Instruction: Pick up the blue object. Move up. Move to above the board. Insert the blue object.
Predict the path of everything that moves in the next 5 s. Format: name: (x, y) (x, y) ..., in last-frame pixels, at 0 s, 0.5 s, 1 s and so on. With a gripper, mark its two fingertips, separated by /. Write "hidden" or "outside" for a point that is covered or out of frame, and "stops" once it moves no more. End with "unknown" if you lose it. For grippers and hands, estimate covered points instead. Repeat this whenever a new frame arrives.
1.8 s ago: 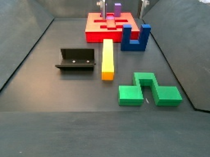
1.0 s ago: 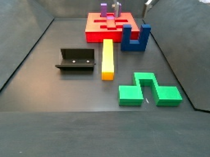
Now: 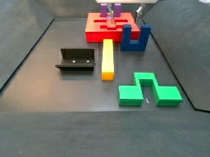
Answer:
blue U-shaped block: (135, 38) (135, 38) (135, 38) (135, 38) (135, 38) (136, 37) (137, 34) (137, 31) (140, 19) (143, 5) hidden
gripper: (112, 22)/(134, 22) (113, 28)/(134, 28) (114, 31)/(135, 30) (115, 32)/(136, 32) (119, 33)/(132, 32) (121, 32)/(131, 32) (120, 33)/(130, 33) (121, 33)/(130, 33) (122, 21)/(132, 20) outside outside

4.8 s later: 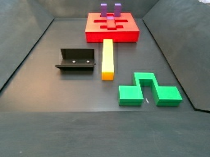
blue U-shaped block: hidden hidden hidden hidden (112, 10) (112, 14) stops
gripper: outside outside outside outside (97, 4)/(106, 4) (98, 9)/(107, 8) stops

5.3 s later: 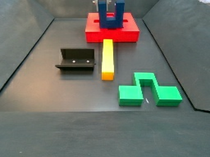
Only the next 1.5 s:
blue U-shaped block: (111, 15) (112, 18) (112, 21) (112, 24)
gripper: (97, 10)/(106, 10) (98, 10)/(107, 10) (99, 13)/(107, 13) (99, 20)/(108, 20)

